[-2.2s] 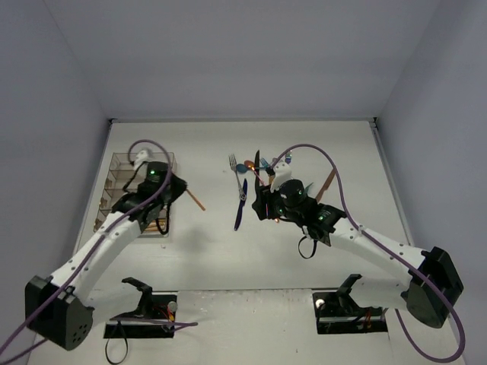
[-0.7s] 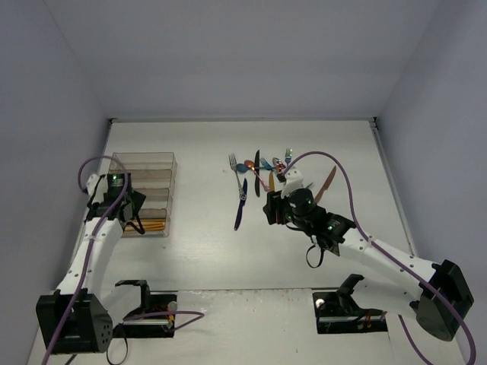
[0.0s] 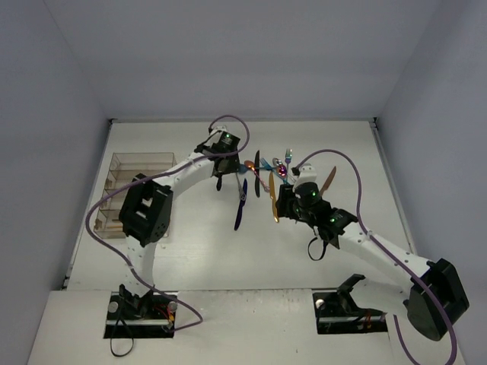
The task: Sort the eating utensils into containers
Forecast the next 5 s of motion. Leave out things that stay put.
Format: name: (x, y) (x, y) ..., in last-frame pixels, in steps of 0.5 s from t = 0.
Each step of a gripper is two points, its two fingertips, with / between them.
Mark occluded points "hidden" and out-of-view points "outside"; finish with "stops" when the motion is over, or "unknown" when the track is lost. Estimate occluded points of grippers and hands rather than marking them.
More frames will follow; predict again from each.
silver fork: (237, 176) (239, 177) (235, 177) (227, 178) (203, 174) (163, 177) (139, 195) (141, 202) (142, 207) stops
robot's left gripper: (214, 171)/(232, 168) (223, 178)/(239, 175) (227, 179)/(242, 176) (229, 180)/(231, 179) (215, 166)/(217, 165) (148, 182)/(150, 179) (133, 193)/(134, 190) (136, 200)/(136, 197) (139, 205)/(140, 194) (147, 181)/(160, 164) (174, 177)/(193, 172)
robot's right gripper: (276, 204)/(290, 202) (277, 204)/(290, 203) (277, 206)/(291, 204) (277, 206)/(291, 204) (277, 206)/(291, 204) (278, 206)/(292, 204) (279, 210)/(293, 208) (279, 211)/(293, 209) (280, 210)/(294, 208) (290, 196)/(303, 197) (298, 205)/(305, 207)

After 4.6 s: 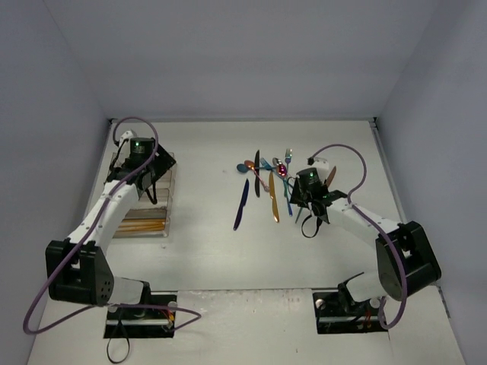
teal plastic fork: (304, 202) (304, 202) (293, 191) (274, 186) (260, 195) (258, 194) (219, 185) (163, 185) (143, 197) stops
robot's left gripper: (155, 175)/(171, 161) (176, 178)/(195, 173) (197, 177)/(216, 176) (232, 175)/(251, 175) (249, 182)/(264, 180) (258, 181)/(264, 180) (227, 175)/(232, 173) (143, 179)/(147, 174) (126, 195)/(128, 188) (123, 203)/(130, 185) (136, 175)/(153, 162)
robot's right gripper: (294, 196)/(306, 199) (298, 204)/(304, 206) (304, 199)/(307, 199) (271, 192)/(273, 192) (259, 196)/(261, 195) (257, 196)/(261, 194) (252, 198)/(268, 193) (263, 199)/(279, 193) (271, 199)/(288, 195) (275, 200)/(293, 197) (283, 188)/(299, 188)

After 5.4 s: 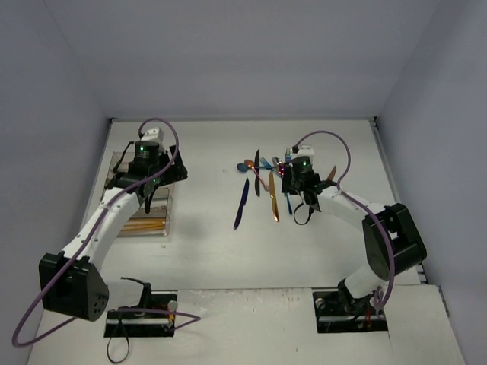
metallic blue fork: (280, 176) (280, 176) (280, 176) (280, 176) (280, 176) (280, 177) (278, 179) (275, 182) (275, 189) (267, 189) (247, 179)
copper-pink ornate spoon: (257, 176) (257, 176) (257, 176) (257, 176) (257, 176) (257, 176) (257, 176) (256, 182) (248, 192) (241, 198) (241, 198)
blue plastic spoon: (256, 168) (256, 168) (256, 168) (256, 168) (256, 168) (256, 169) (256, 169) (255, 172) (252, 184) (250, 192) (250, 192)
robot's left gripper: (165, 177)/(185, 172) (168, 181)/(189, 178) (170, 181)/(190, 178) (171, 182)/(191, 179) (172, 182)/(192, 179) (172, 182)/(192, 179) (173, 183)/(193, 179) (174, 182)/(193, 179) (180, 184)/(199, 180) (195, 187)/(213, 183) (231, 177)/(247, 173)
robot's right gripper: (284, 185)/(295, 185) (282, 196)/(290, 196) (284, 193)/(291, 193) (286, 180)/(293, 178) (288, 186)/(293, 185) (285, 186)/(291, 185) (281, 189)/(285, 188) (277, 199)/(280, 198) (274, 195)/(277, 195) (282, 198)/(285, 198) (253, 193)/(256, 192)

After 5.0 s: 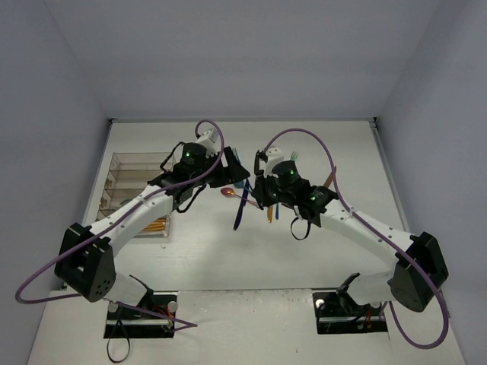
metallic blue fork: (247, 179) (238, 181) (204, 181) (153, 188) (142, 198) (141, 202) (141, 204) stops
iridescent fork: (285, 173) (285, 173) (285, 173) (285, 173) (285, 173) (285, 173) (285, 173) (285, 173) (285, 173) (285, 173) (295, 178)
robot's left gripper: (232, 177)/(248, 173) (241, 174)/(243, 173) (218, 176)/(220, 175) (141, 182)/(142, 179) (127, 194)/(128, 191) (129, 201)/(129, 196) (130, 206)/(132, 187) (145, 172)/(161, 161) (165, 181)/(184, 178) stops
robot's right gripper: (252, 194)/(254, 193) (242, 196)/(245, 195) (239, 199)/(255, 193) (256, 201)/(273, 195) (269, 200)/(286, 195) (268, 202)/(285, 197) (271, 199)/(289, 195) (288, 172)/(304, 175) (287, 166)/(297, 170) (288, 167)/(297, 170) (300, 173)/(302, 173)

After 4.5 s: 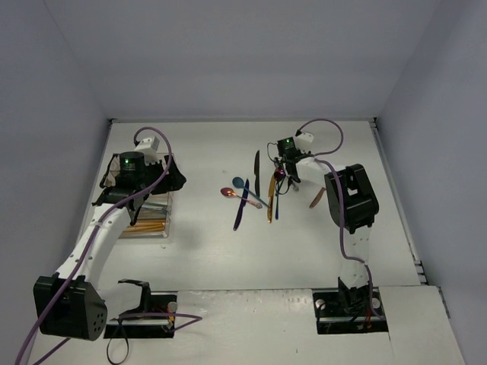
iridescent fork: (285, 173) (296, 179) (307, 172) (288, 174) (255, 189) (243, 199) (231, 197) (189, 187) (149, 192) (141, 201) (142, 204)
robot's left gripper: (167, 182)/(185, 179) (167, 182)/(185, 179) (168, 182)/(186, 180) (188, 181)/(204, 178) (213, 176)/(229, 175) (220, 176)/(228, 174) (223, 178)/(224, 178) (167, 172)/(169, 171) (107, 185)/(109, 183) (112, 195)/(113, 193) (107, 203)/(118, 190)
robot's right gripper: (288, 167)/(297, 170) (300, 173)/(302, 173) (313, 174)/(316, 174) (294, 155)/(297, 155) (241, 186)/(243, 185) (229, 190)/(231, 188) (228, 192)/(231, 189) (234, 197)/(250, 187) (255, 197)/(271, 188) stops

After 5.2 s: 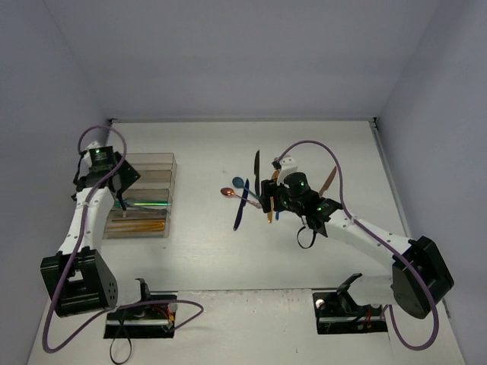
copper-pink ornate spoon: (241, 198) (241, 198) (241, 198) (242, 196) (239, 194) (226, 187) (205, 164) (149, 159) (150, 164) stops
blue plastic spoon: (250, 192) (250, 192) (250, 192) (250, 192) (249, 192) (239, 190) stops
robot's left gripper: (120, 189)/(134, 177) (201, 194)/(217, 188) (223, 198)/(237, 191) (230, 196)/(242, 189) (234, 192)/(236, 190) (223, 185)/(225, 184) (200, 159)/(202, 158) (142, 158)/(143, 156) (141, 161)/(145, 154) (182, 160)/(191, 150) (215, 187)/(226, 180)
robot's right gripper: (260, 199)/(277, 193) (265, 200)/(283, 196) (273, 200)/(291, 197) (275, 204)/(294, 201) (277, 204)/(296, 201) (278, 204)/(296, 201) (278, 204)/(296, 201) (277, 206)/(295, 203) stops

